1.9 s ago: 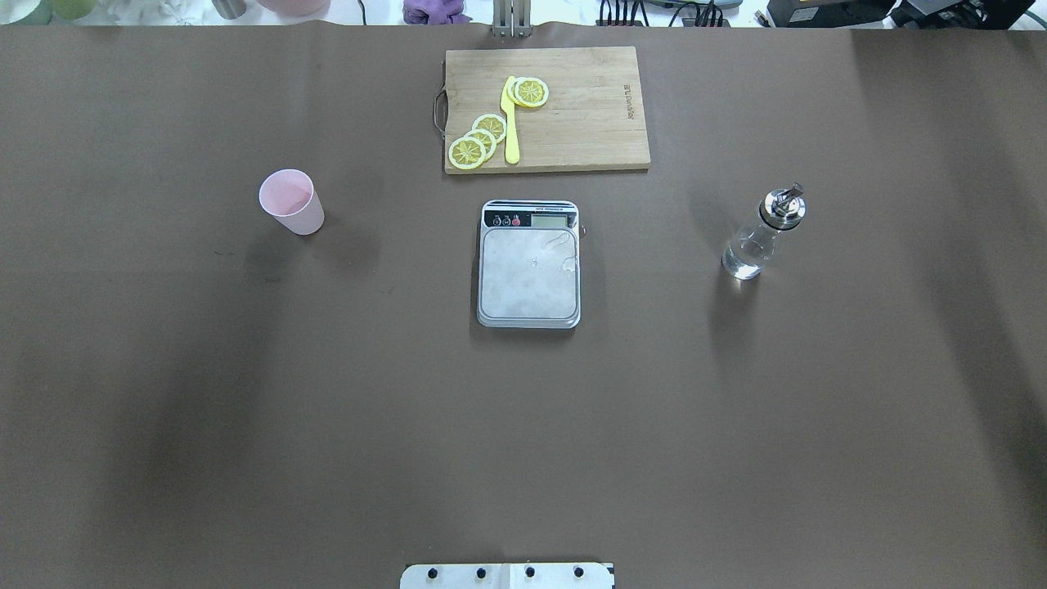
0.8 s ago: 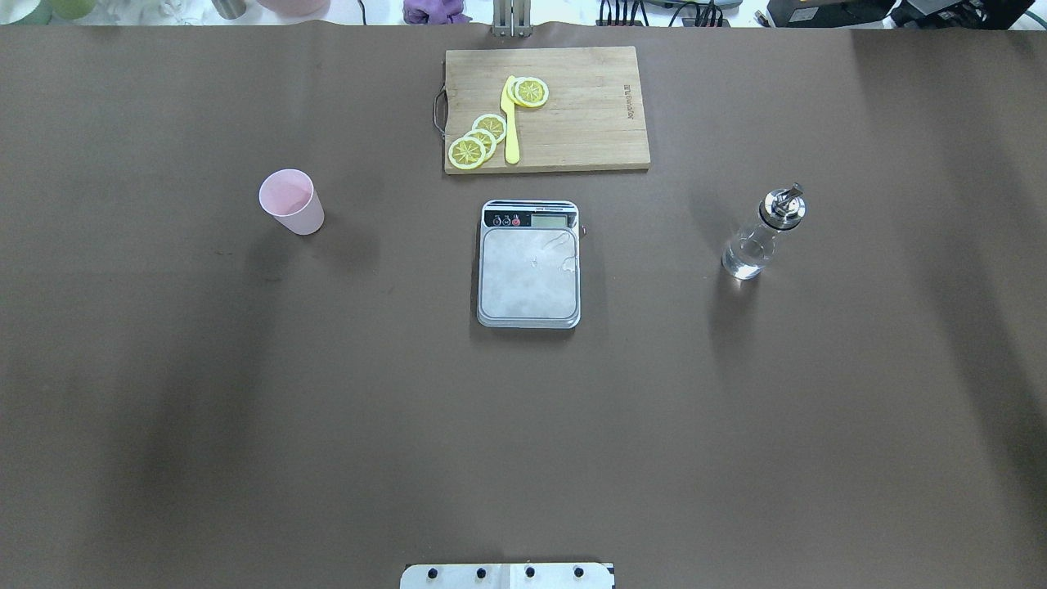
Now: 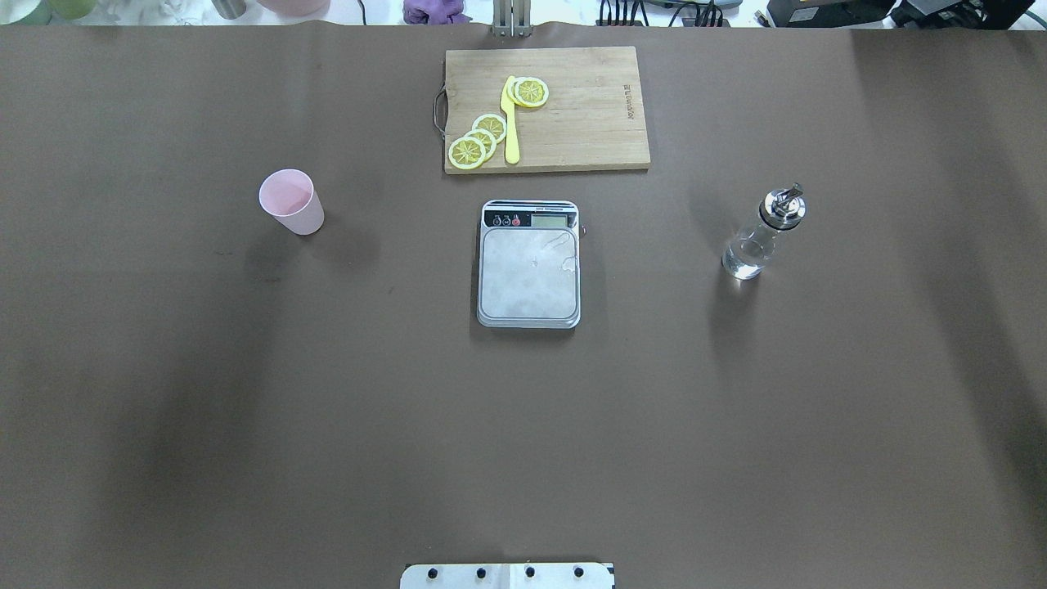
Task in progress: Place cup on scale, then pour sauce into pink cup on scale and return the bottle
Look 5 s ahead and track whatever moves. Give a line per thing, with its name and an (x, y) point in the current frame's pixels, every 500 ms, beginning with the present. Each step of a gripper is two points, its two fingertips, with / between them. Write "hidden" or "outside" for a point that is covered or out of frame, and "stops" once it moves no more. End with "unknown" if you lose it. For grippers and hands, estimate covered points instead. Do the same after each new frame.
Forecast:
pink plastic cup: (291, 201) (291, 201) (291, 201) (291, 201) (291, 201) (291, 201) (292, 201) (293, 199) (304, 187) (346, 166) (433, 193)
robot's left gripper: outside outside outside (39, 171)/(110, 171) (176, 185)/(240, 178) (222, 187)/(279, 179) (238, 196)/(287, 190) (256, 199)/(280, 196) (270, 190)/(272, 190) (317, 156)/(319, 155) (440, 192)/(442, 191)

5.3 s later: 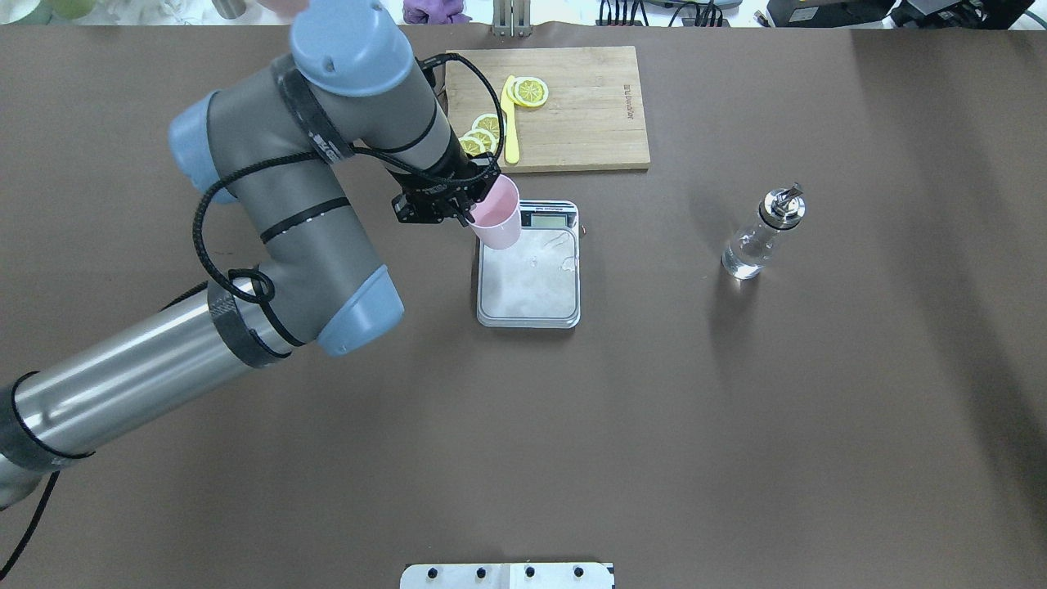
pink plastic cup: (494, 211) (502, 222) (510, 234) (518, 245) stops
robot's left gripper: (477, 230)/(479, 229) (493, 244)/(494, 243) (492, 249)/(499, 247) (454, 242)/(508, 224) (346, 223)/(418, 208) (282, 214)/(356, 200) (252, 215)/(326, 203) (242, 215)/(315, 204) (240, 214)/(314, 203) (239, 212)/(312, 200) (234, 206)/(307, 194)
robot's right gripper: outside outside outside outside (1016, 227)/outside (906, 242)/(966, 222) (821, 276)/(882, 263) (796, 268)/(858, 255) (778, 263)/(836, 250) (760, 263)/(817, 249) (743, 249)/(800, 236)

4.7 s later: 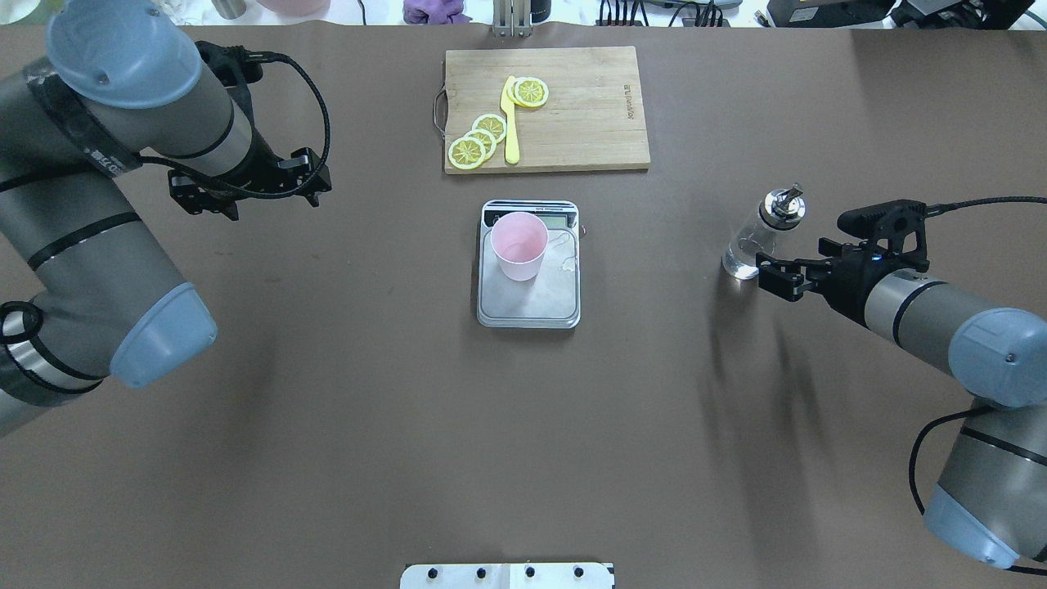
clear glass bottle with metal spout: (762, 234) (762, 234) (762, 234) (762, 234) (759, 234) (754, 227) (751, 205) (728, 177) (706, 175) (684, 177) (665, 178)
robot's left gripper: (237, 210)/(310, 198) (235, 205)/(308, 193) (235, 206)/(308, 193) (236, 206)/(308, 193) (237, 207)/(309, 194) (236, 206)/(308, 194) (219, 190)/(292, 182) (150, 190)/(223, 192) (68, 176)/(142, 191) (56, 181)/(128, 196) (53, 188)/(124, 203)
robot's right gripper: (755, 257)/(813, 243) (735, 246)/(793, 234) (727, 248)/(784, 235) (728, 249)/(783, 237) (728, 248)/(779, 237) (727, 239)/(767, 230) (729, 221)/(770, 208) (709, 194)/(754, 175) (658, 189)/(703, 167) (651, 193)/(693, 165) (662, 197)/(695, 163)

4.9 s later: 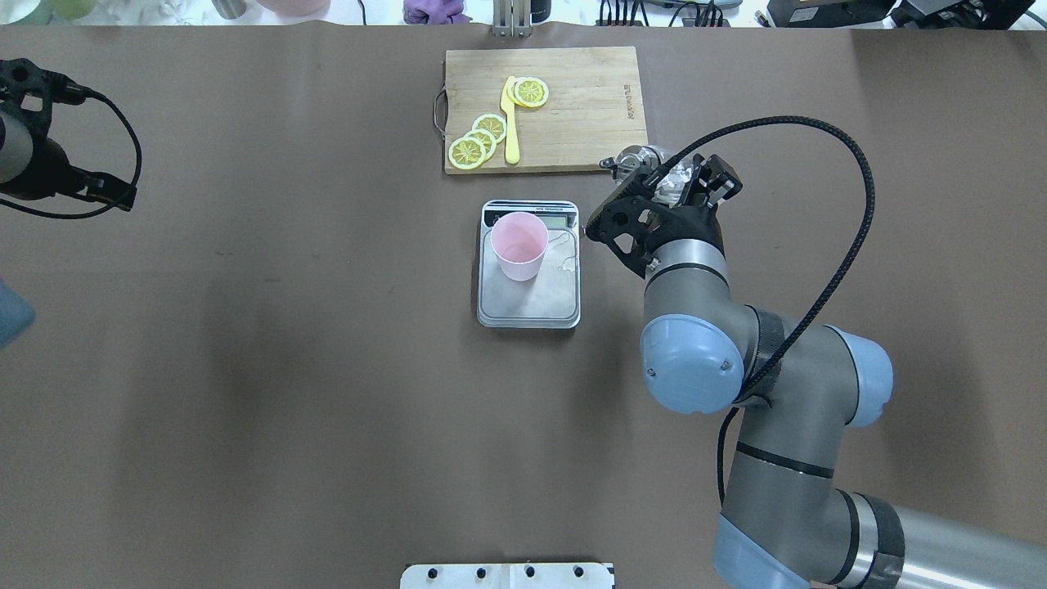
clear glass bottle with metal spout: (664, 178) (666, 177) (648, 179) (628, 181) (625, 179) (628, 175) (628, 175) (627, 174) (633, 178) (671, 176) (725, 166)
robot's left gripper: (54, 187)/(124, 202) (45, 194)/(115, 208) (14, 200)/(87, 212) (4, 198)/(77, 209) stops
robot's right gripper: (661, 197)/(695, 163) (665, 194)/(690, 155) (636, 198)/(654, 161) (622, 199)/(635, 164) (630, 194)/(635, 159) (634, 192)/(633, 157) (638, 188)/(632, 154) (638, 185)/(629, 151) (633, 197)/(641, 163) (635, 204)/(661, 173) (725, 180)/(762, 147)

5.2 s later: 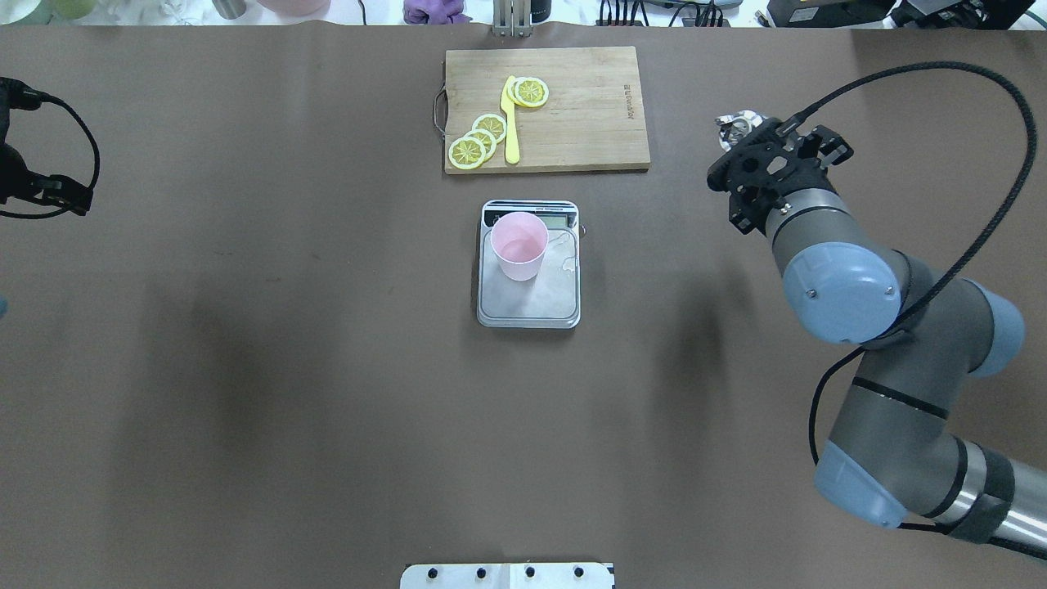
clear glass bottle with metal spout: (759, 155) (840, 141) (860, 147) (873, 156) (883, 163) (881, 173) (879, 182) (878, 188) stops
robot's right gripper: (758, 171)/(799, 139) (822, 161)/(869, 136) (828, 163)/(875, 152) (845, 175)/(887, 167) (852, 181)/(894, 174) (851, 190)/(892, 182) (852, 197)/(893, 190) (850, 204)/(891, 196) stops

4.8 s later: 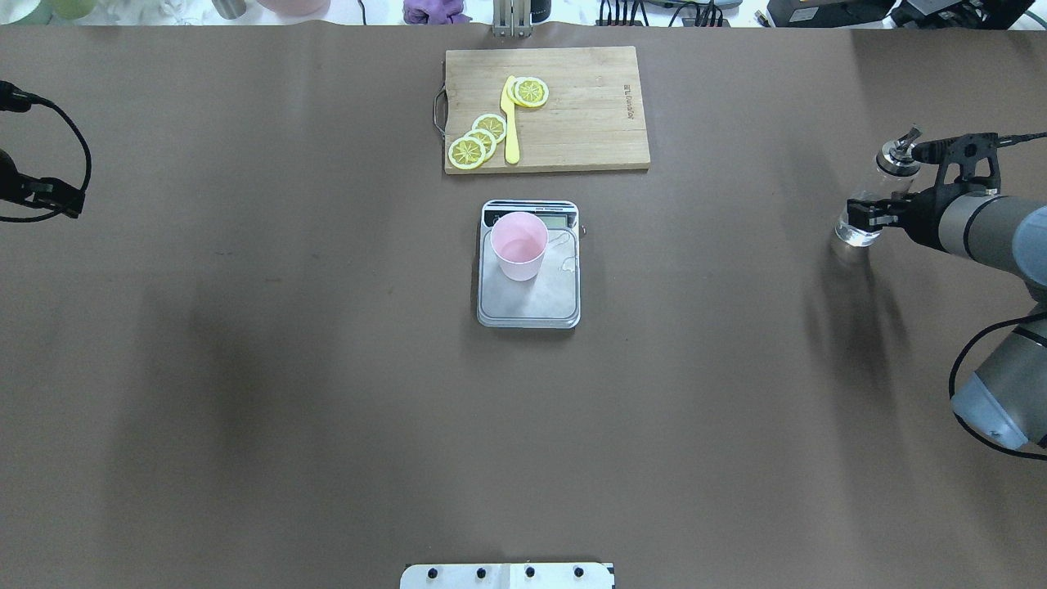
robot's left gripper: outside/(70, 209) outside/(69, 210) outside/(69, 210) outside/(63, 215) outside/(57, 218) outside/(14, 200) outside outside outside stops
robot's right gripper: (849, 205)/(890, 198) (843, 208)/(900, 198) (852, 222)/(909, 211) (899, 249)/(955, 237) (1019, 200)/outside outside outside outside outside outside outside

